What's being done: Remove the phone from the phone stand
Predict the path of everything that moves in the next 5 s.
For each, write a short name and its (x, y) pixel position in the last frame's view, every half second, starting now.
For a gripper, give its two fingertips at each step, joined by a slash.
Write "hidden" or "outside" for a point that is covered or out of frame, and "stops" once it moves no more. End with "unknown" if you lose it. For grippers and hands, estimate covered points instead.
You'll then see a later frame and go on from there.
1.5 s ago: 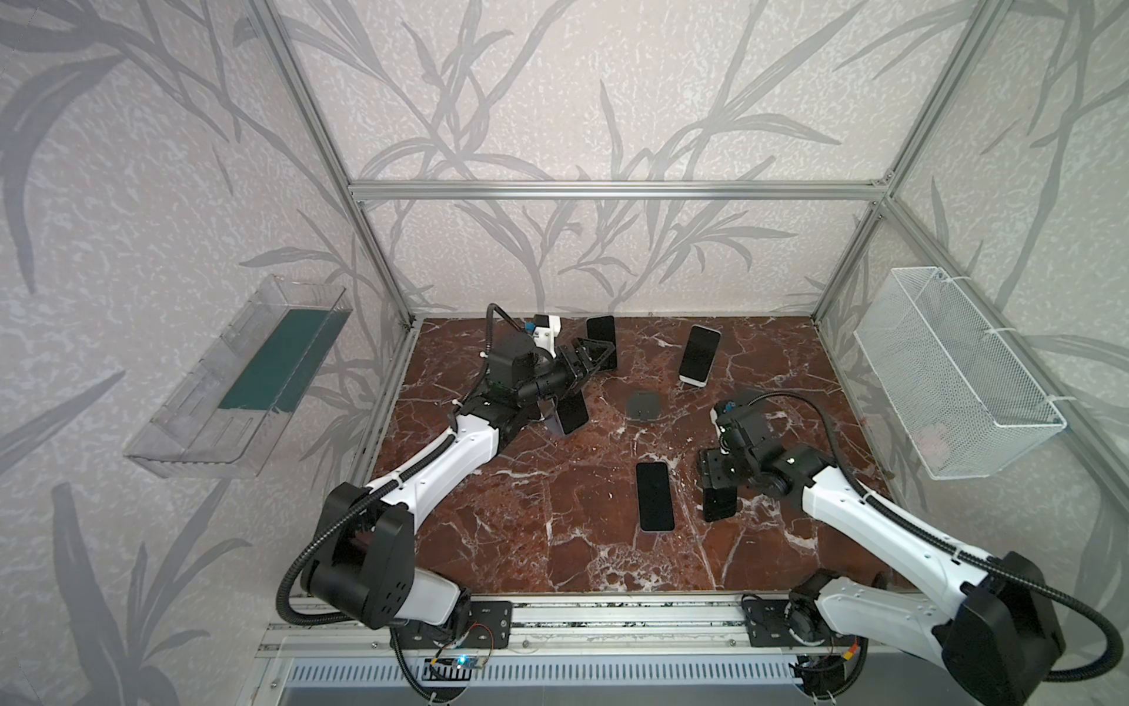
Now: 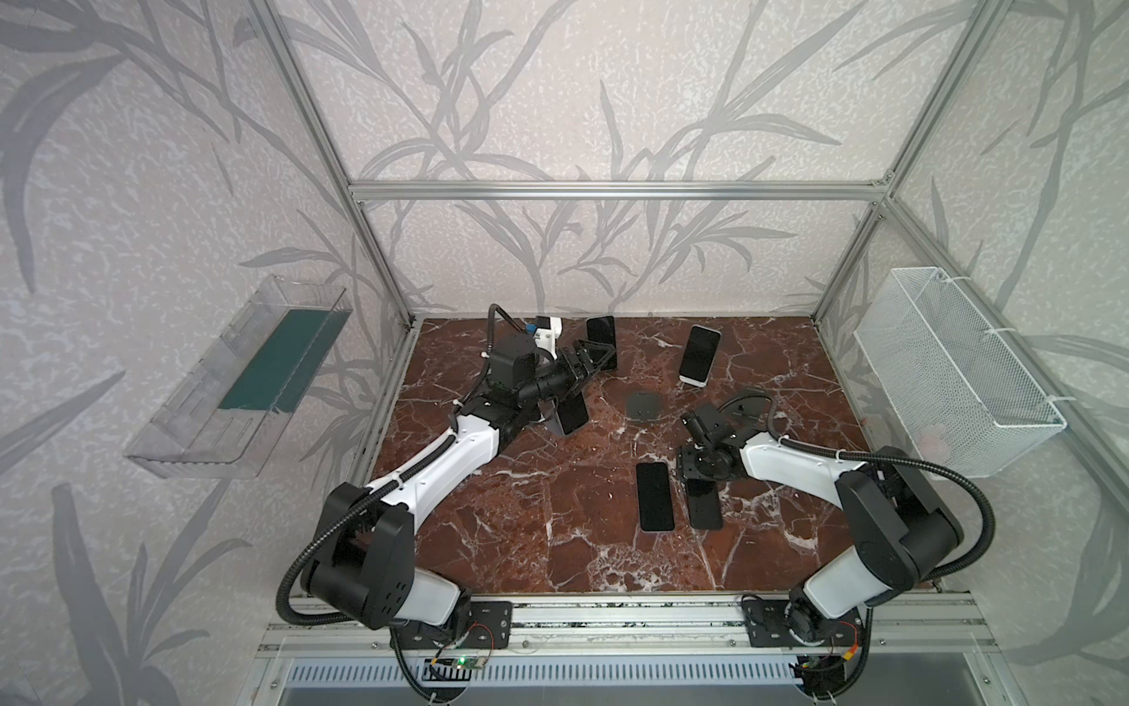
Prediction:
dark grey phone stand: (644, 406) (644, 406) (644, 406) (644, 406) (644, 406) (644, 406) (644, 406) hidden (643, 405) (641, 399) (643, 383)
robot's left gripper: (599, 367)/(614, 350) (599, 367)/(614, 349) (598, 365)/(612, 348) (597, 363)/(611, 346) (590, 359)/(606, 342) (589, 361)/(606, 345) (584, 361)/(602, 346) (573, 357)/(590, 340) (567, 352)/(583, 334) stops
robot's right gripper: (678, 467)/(709, 469) (679, 468)/(711, 469) (680, 469)/(713, 469) (679, 471)/(713, 473) (674, 473)/(709, 476) (676, 473)/(717, 473) (656, 429)/(701, 430) (623, 402)/(665, 403) (627, 400)/(657, 400) (629, 394)/(652, 392) (631, 370)/(653, 368)

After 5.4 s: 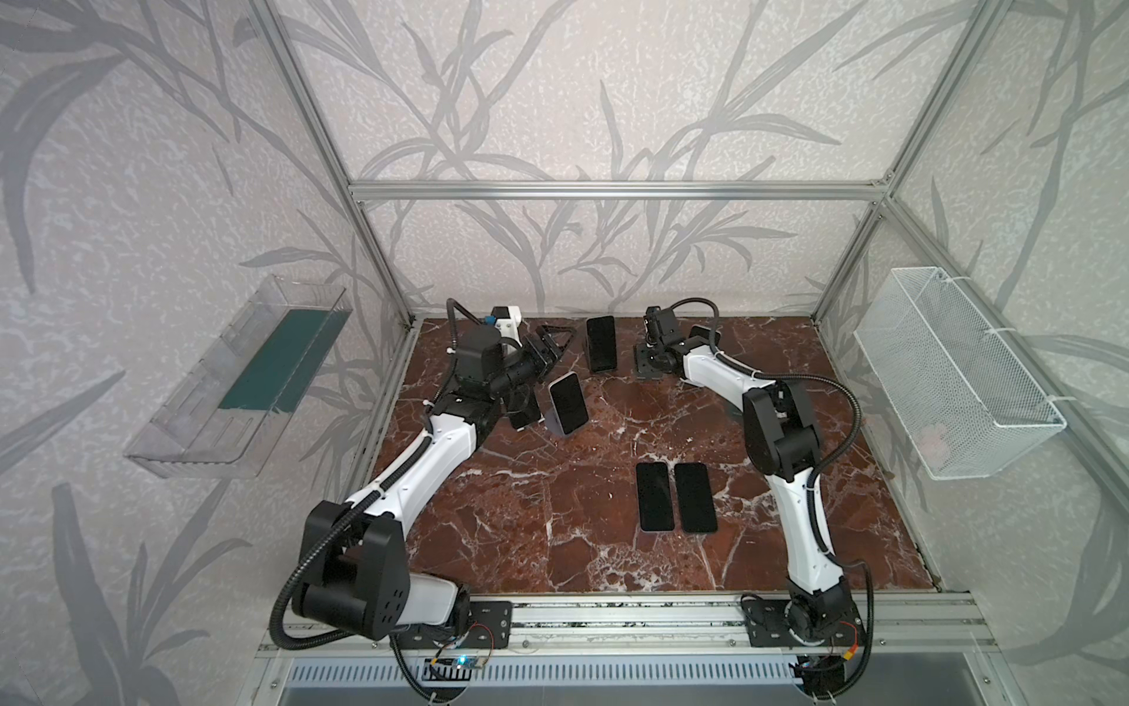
robot's right gripper: (635, 357)/(657, 355) (629, 360)/(654, 357) (634, 344)/(667, 340) (684, 343)/(721, 349) (695, 313)/(738, 325) (687, 307)/(728, 318) (685, 319)/(725, 329) (687, 342)/(721, 350) (686, 341)/(715, 348) (686, 338)/(715, 343) (690, 329)/(721, 333)

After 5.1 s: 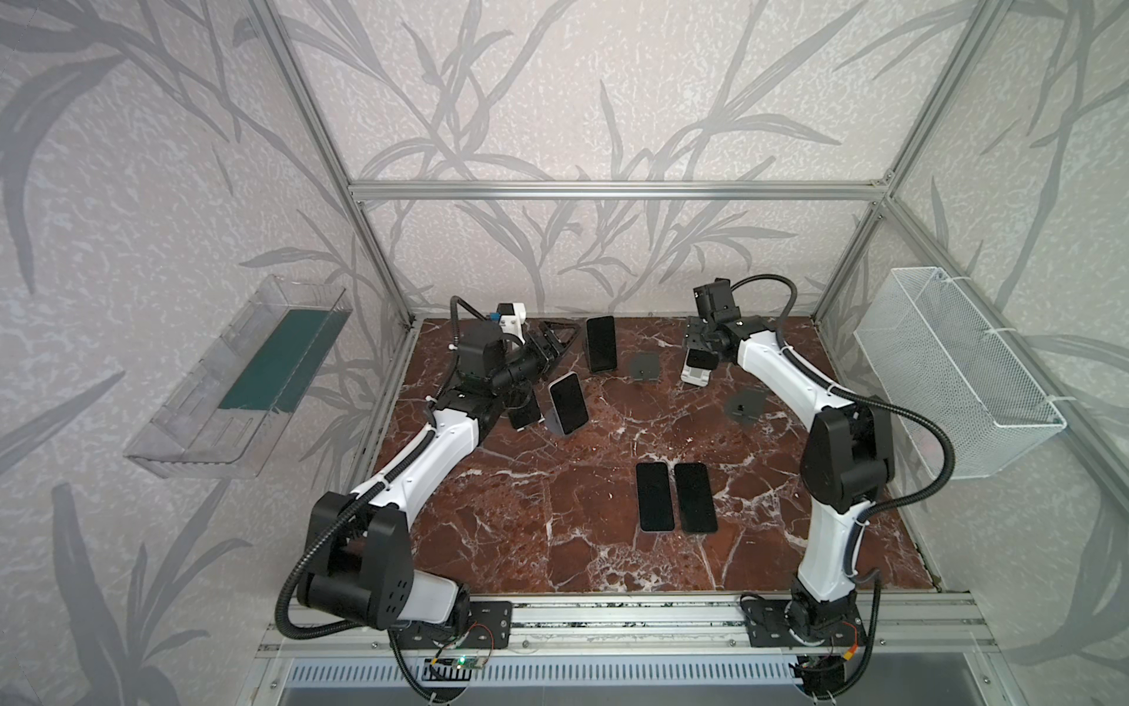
black phone: (704, 344) (677, 370) (632, 428) (620, 466) (618, 483) (609, 490) (604, 495) (608, 500) (610, 498) stops
robot's left gripper: (568, 347)/(580, 328) (532, 348)/(553, 322) (472, 350)/(498, 320) (507, 348)/(529, 321) (524, 349)/(548, 325) (536, 350)/(559, 327) (544, 352)/(566, 330) stops
robot's right gripper: (690, 331)/(722, 335) (655, 363)/(690, 360) (609, 416)/(644, 408) (599, 460)/(633, 455) (599, 478)/(632, 475) (587, 480)/(620, 478) (583, 483)/(615, 481) (588, 489)/(621, 487) (591, 485)/(624, 484) stops

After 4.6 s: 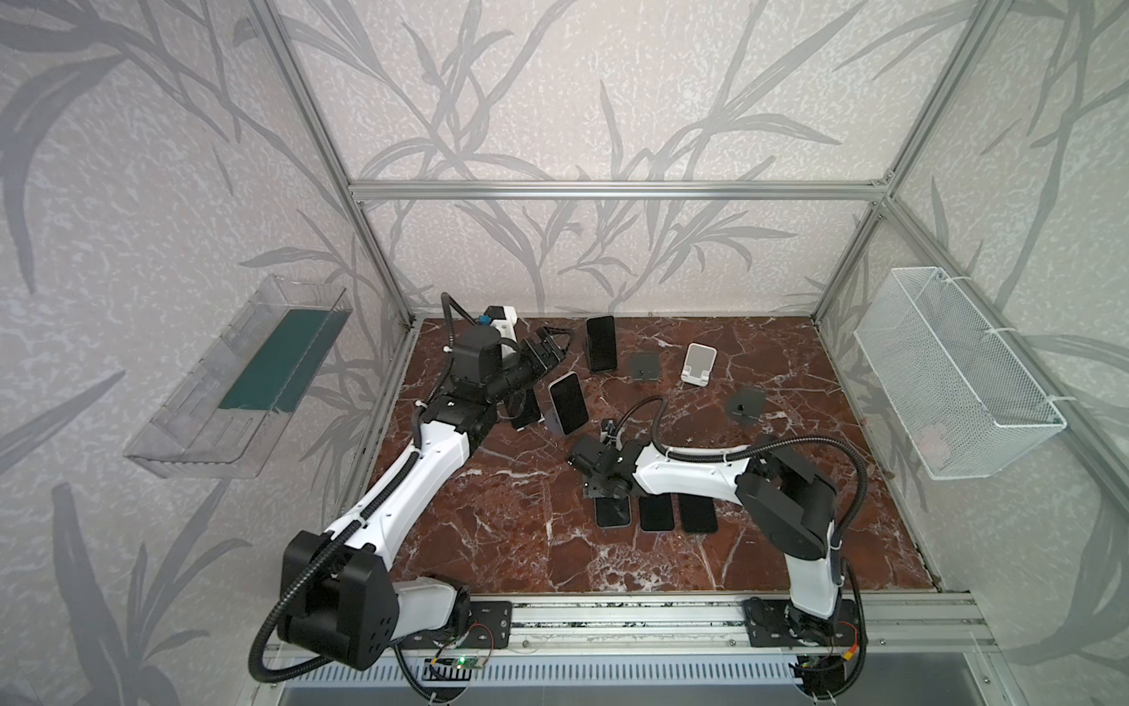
dark grey phone stand: (744, 404) (744, 404) (744, 404) (744, 404) (744, 404) (744, 404) (739, 403) (699, 400) (672, 397) (670, 395) hidden
robot's left gripper: (552, 354)/(574, 333) (550, 354)/(574, 333) (552, 353)/(575, 334) (553, 353)/(576, 333) (559, 356)/(580, 335) (561, 355)/(581, 334) (563, 356)/(583, 335) (563, 357)/(584, 336) (563, 357)/(584, 336) (563, 357)/(584, 337) (523, 354)/(550, 331)
robot's right gripper: (592, 481)/(626, 480) (593, 482)/(627, 481) (600, 490)/(638, 488) (682, 391)/(732, 393) (736, 391)/(782, 400) (731, 389)/(770, 397) (733, 394)/(758, 399) (701, 388)/(725, 390) (661, 384)/(685, 382) (658, 386)/(689, 382) (610, 379)/(645, 367)

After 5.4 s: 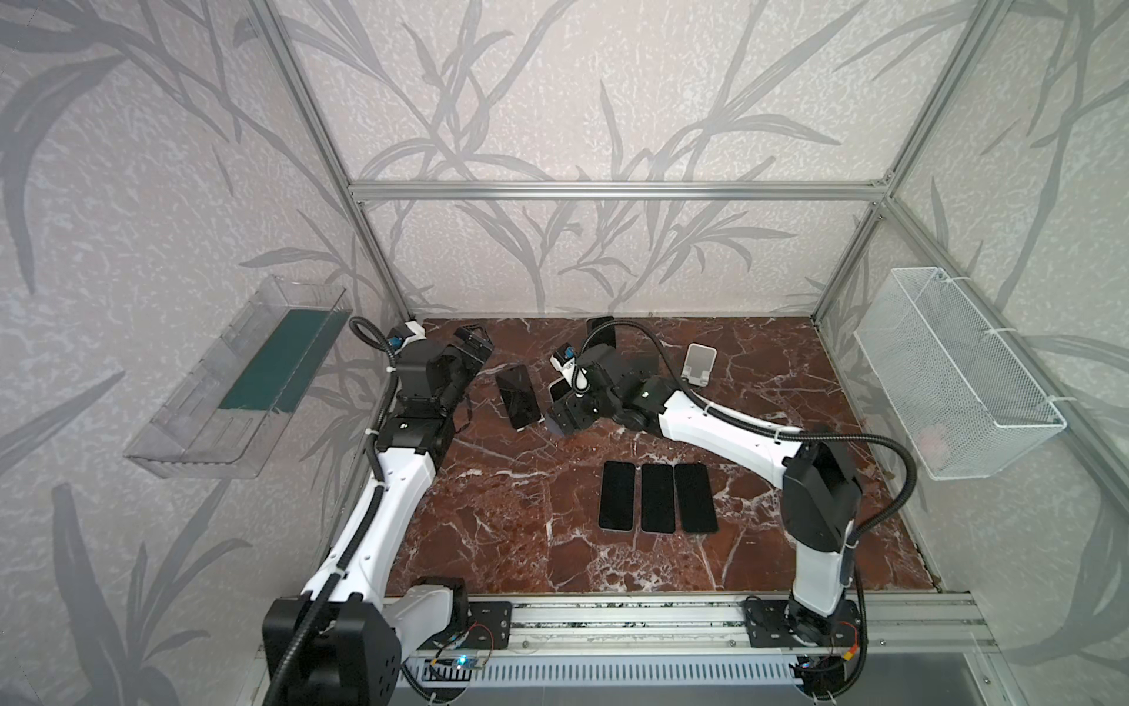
silver-edged black phone: (568, 402) (568, 402) (572, 401) (572, 401) (573, 402) (597, 400) (693, 429) (748, 479) (749, 491) (743, 491) (736, 492)
robot's left gripper: (461, 357)/(483, 326) (476, 357)/(495, 327) (485, 358)/(503, 328) (489, 359)/(506, 330) (492, 356)/(508, 327) (506, 354)/(522, 327) (588, 368)/(612, 352) (617, 390)/(643, 377) (621, 389)/(645, 376) stops
robot's right gripper: (548, 412)/(583, 385) (542, 397)/(577, 371) (550, 391)/(580, 372) (551, 394)/(576, 379) (551, 401)/(576, 384) (566, 389)/(592, 371) (683, 418)/(716, 406) (731, 465)/(767, 462) (729, 473)/(764, 473) (721, 471)/(754, 473) (715, 472)/(746, 474)

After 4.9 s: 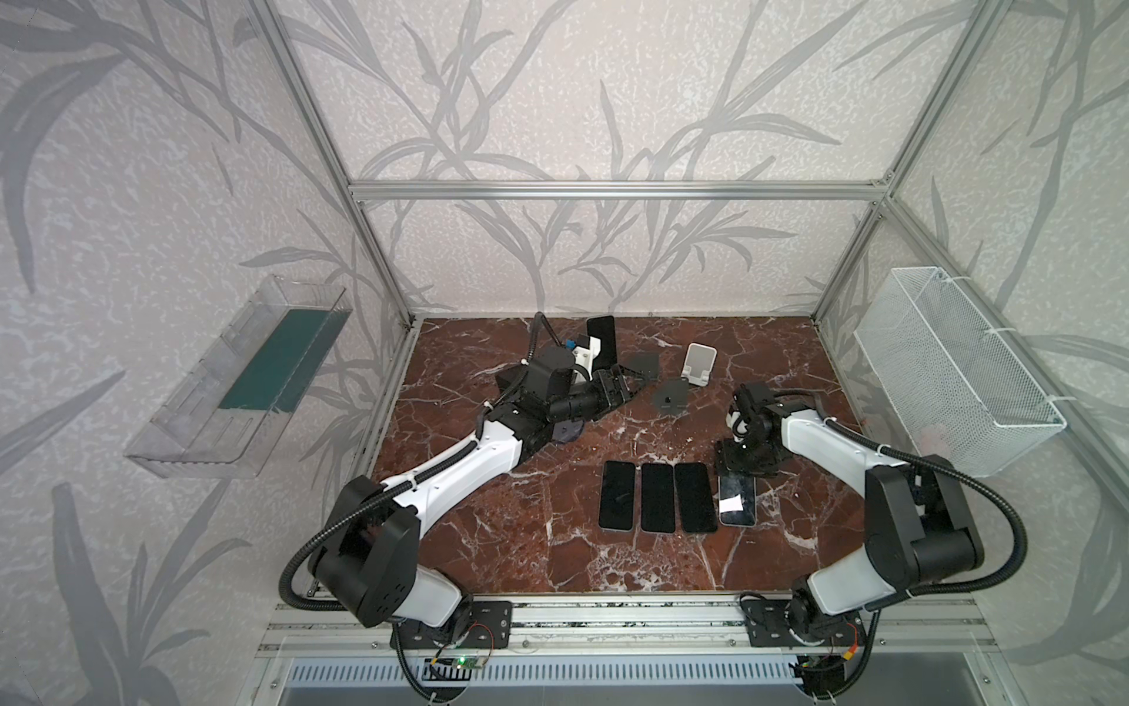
purple-grey phone stand: (563, 420) (563, 420) (563, 420) (563, 420) (563, 420) (563, 420) (563, 420) (563, 420) (567, 419) (612, 393) (681, 383)
robot's left gripper: (626, 395)/(649, 380) (625, 394)/(649, 380) (614, 385)/(637, 370) (610, 382)/(633, 366) (608, 379)/(632, 364) (603, 376)/(627, 361) (520, 349)/(549, 327) (493, 350)/(520, 324) (495, 350)/(521, 324) stops
robot's right gripper: (715, 472)/(746, 474) (715, 474)/(746, 475) (716, 479)/(747, 479) (714, 479)/(747, 479) (712, 480)/(746, 481) (712, 465)/(748, 469) (611, 413)/(651, 399) (551, 429)/(587, 410) (556, 417)/(577, 406) (594, 396)/(618, 388) (706, 351)/(734, 353)

